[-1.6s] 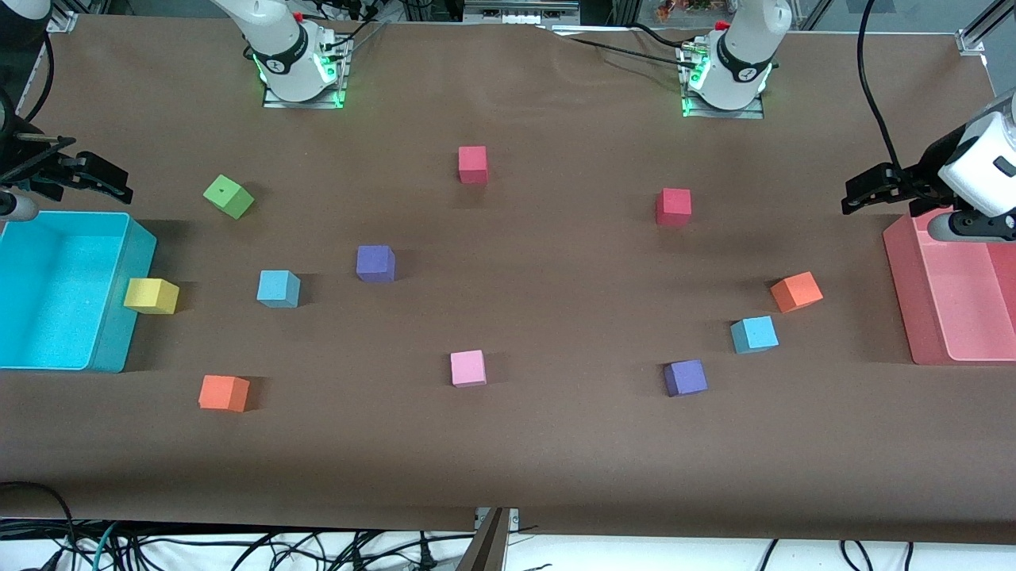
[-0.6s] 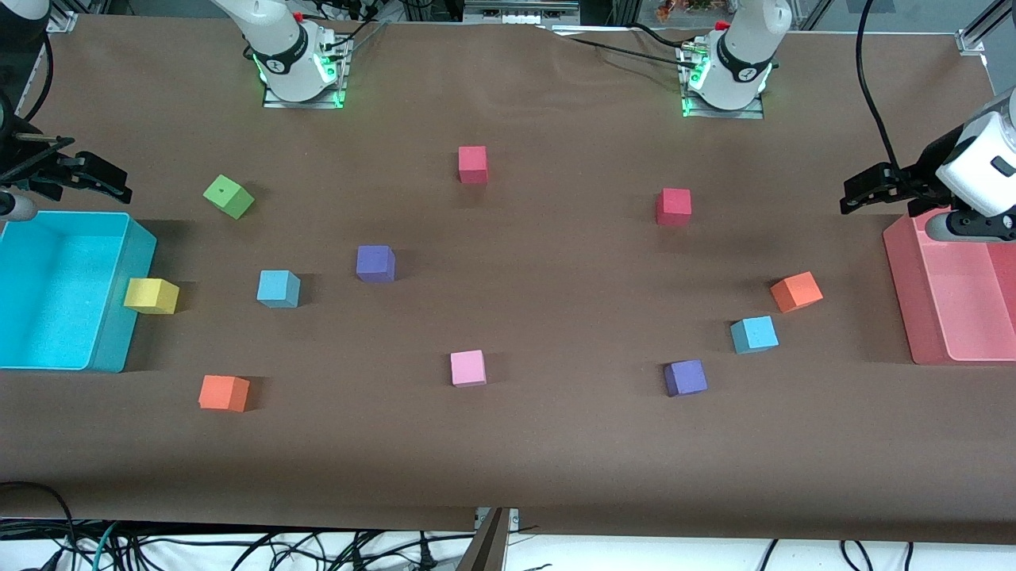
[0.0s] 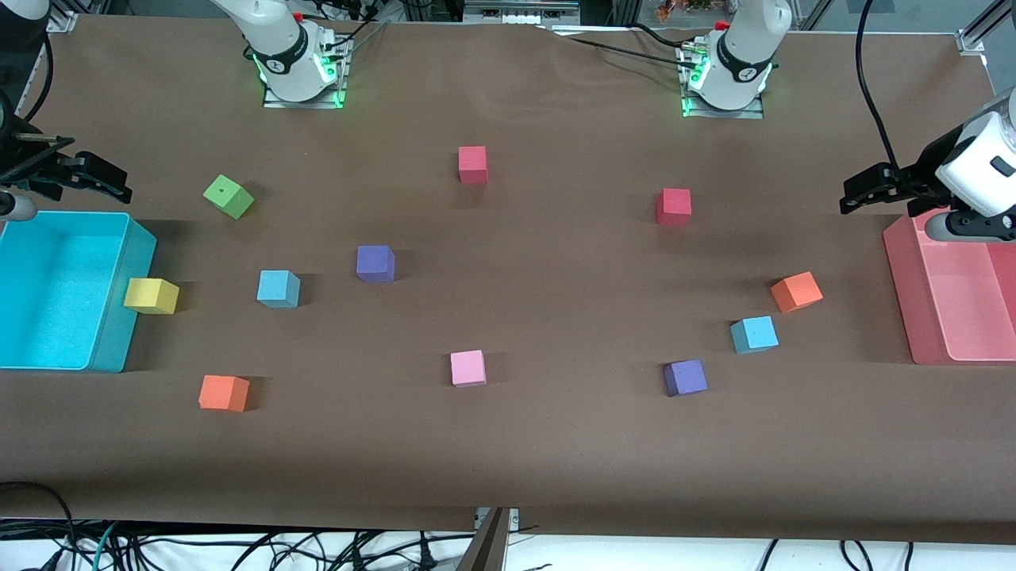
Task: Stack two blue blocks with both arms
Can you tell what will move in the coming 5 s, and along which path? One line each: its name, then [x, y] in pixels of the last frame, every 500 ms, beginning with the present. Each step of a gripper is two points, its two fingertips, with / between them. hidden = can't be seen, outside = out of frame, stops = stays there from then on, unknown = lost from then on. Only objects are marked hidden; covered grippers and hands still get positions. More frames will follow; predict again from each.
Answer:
light blue block: [279, 289] [279, 289] [279, 289] [279, 289] [279, 289] [279, 289] [279, 289] [279, 289] [279, 289] [281, 289] [302, 288]
robot's right gripper: [64, 195]/[127, 198] [64, 195]/[127, 198] [63, 195]/[126, 198] [63, 195]/[126, 198] [76, 205]/[138, 207] [162, 255]/[216, 253] [221, 295]/[267, 293] [242, 296]/[285, 294] [254, 293]/[295, 291] [266, 291]/[291, 290] [268, 296]/[292, 294]

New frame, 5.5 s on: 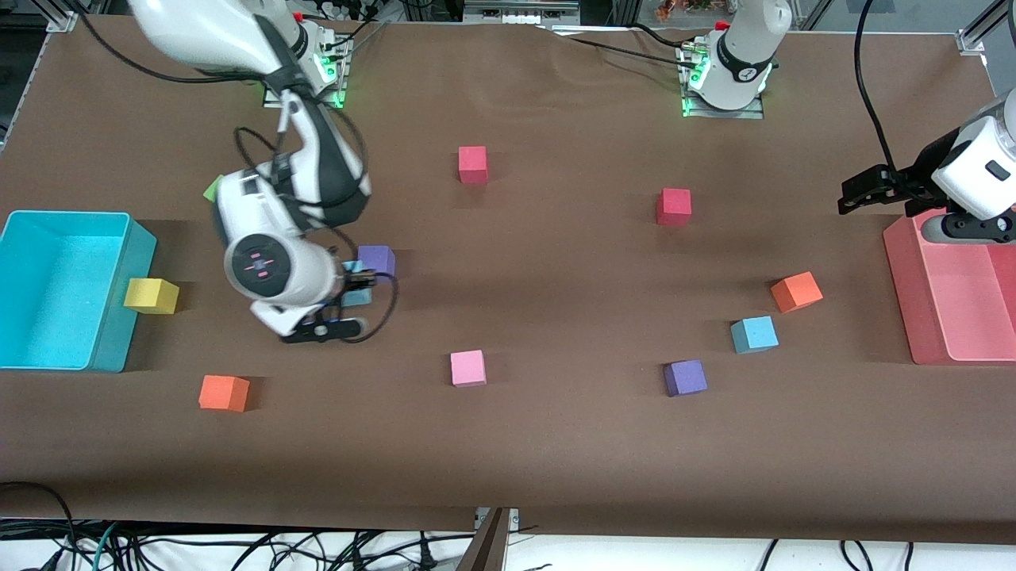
light blue block: [354, 284] [440, 266] hidden hidden hidden [510, 259] stops
robot's left gripper: [842, 208]/[904, 209] [842, 208]/[904, 209] [843, 208]/[904, 210] [843, 208]/[904, 210] [843, 208]/[904, 210] [843, 208]/[904, 210] [849, 215]/[912, 216] [848, 216]/[911, 217] [846, 217]/[909, 218] [839, 224]/[900, 225] [837, 238]/[897, 238]
robot's right gripper: [334, 286]/[359, 284] [432, 266]/[456, 264] [487, 260]/[509, 258] [496, 258]/[519, 258] [488, 261]/[530, 259] [473, 275]/[516, 270] [440, 286]/[482, 269] [434, 295]/[466, 264] [458, 288]/[483, 252] [469, 282]/[486, 243] [488, 274]/[494, 233]

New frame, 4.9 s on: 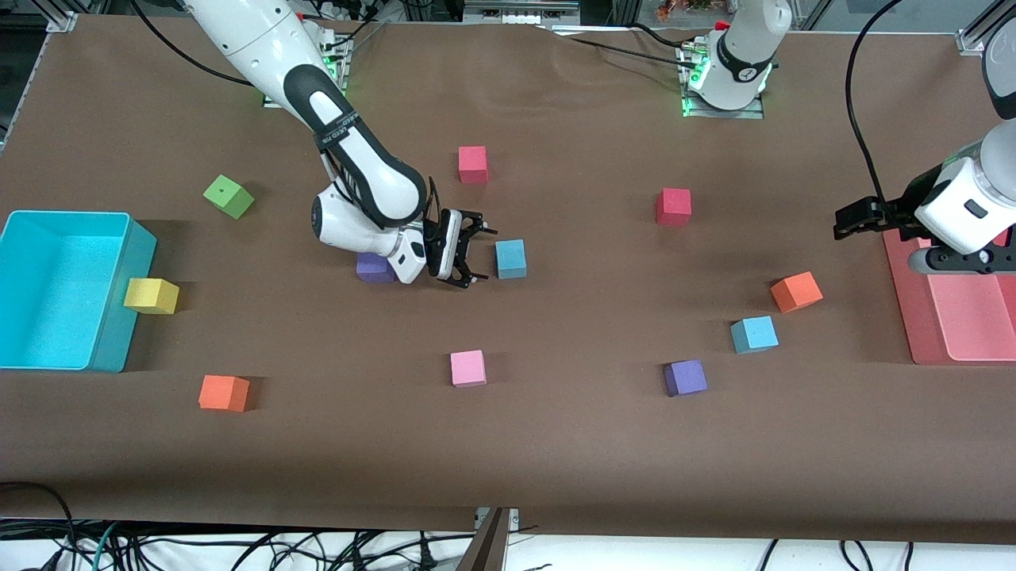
light blue block: [754, 335] [754, 335] [754, 335] [754, 335] [754, 335] [754, 335] [754, 335] [750, 330] [725, 304] [701, 278] [607, 243]
robot's left gripper: [838, 233]/[898, 233] [833, 247]/[894, 248] [801, 264]/[857, 266] [759, 285]/[809, 288] [729, 313]/[772, 313] [740, 322]/[781, 320] [733, 332]/[772, 328] [742, 335]/[767, 333] [751, 325]/[774, 325] [710, 274]/[737, 277] [588, 227]/[614, 228]

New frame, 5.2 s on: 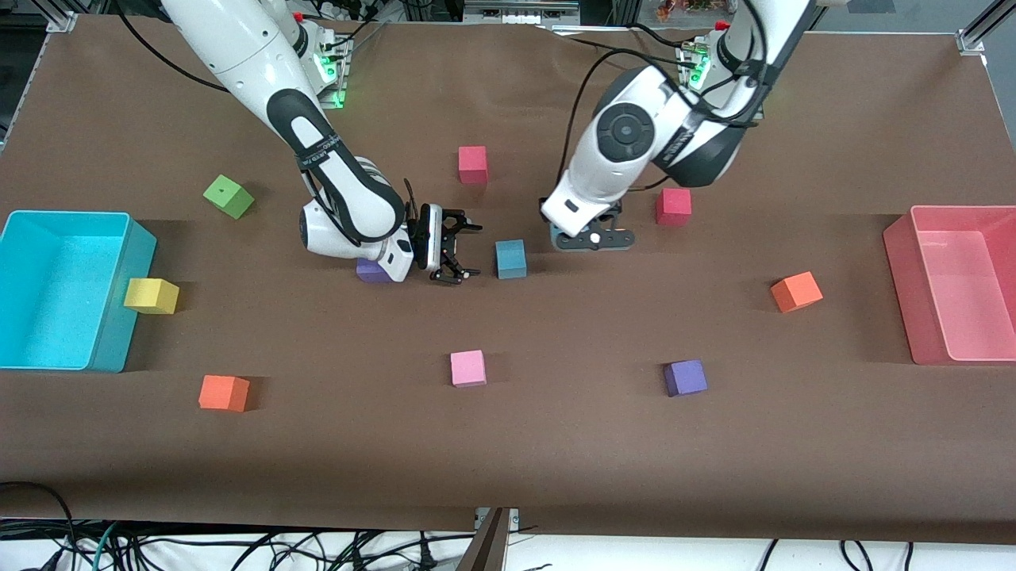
light blue block: [567, 230] [518, 232] [511, 242] stops
robot's left gripper: [558, 222]/[582, 221] [503, 224]/[526, 221] [500, 234]/[523, 232] [501, 238]/[524, 236] [502, 243]/[525, 240] [498, 246]/[521, 244] [491, 249]/[532, 245] [489, 249]/[534, 245] [564, 248]/[615, 247] [715, 230]/[773, 239] [809, 222]/[869, 228]
robot's right gripper: [478, 271]/[480, 230] [478, 271]/[480, 230] [479, 270]/[480, 229] [480, 269]/[481, 229] [480, 269]/[481, 229] [480, 269]/[481, 229] [480, 269]/[481, 229] [480, 269]/[481, 229] [477, 273]/[479, 232] [461, 274]/[461, 231] [342, 264]/[332, 217]

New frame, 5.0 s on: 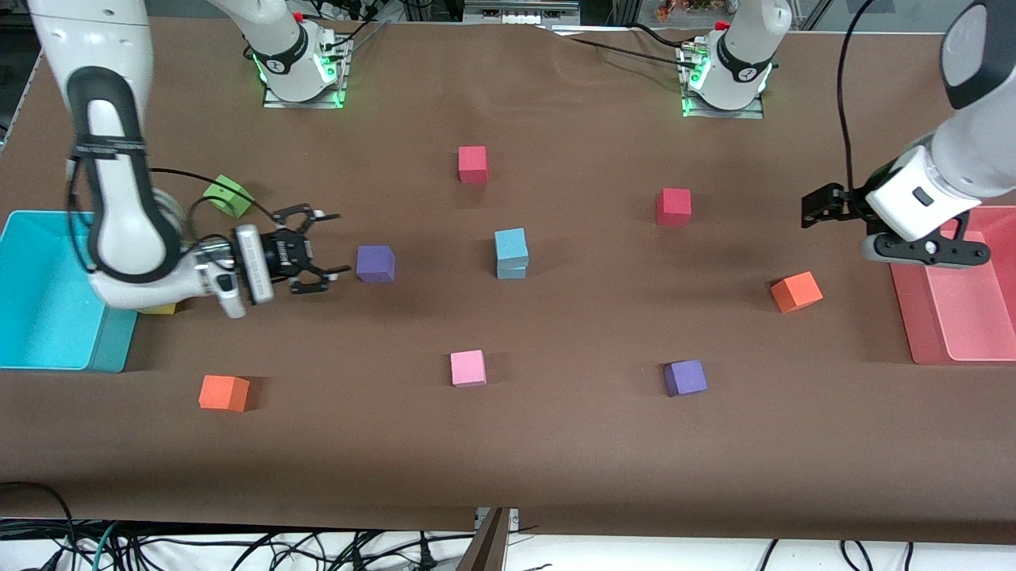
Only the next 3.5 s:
robot's left gripper: [805, 222]/[865, 228] [823, 211]/[883, 218] stops
robot's right gripper: [351, 265]/[342, 217] [244, 259]/[253, 215] [205, 262]/[249, 246] [197, 298]/[248, 302] [103, 259]/[157, 267] [63, 198]/[122, 206] [70, 207]/[128, 212] unknown

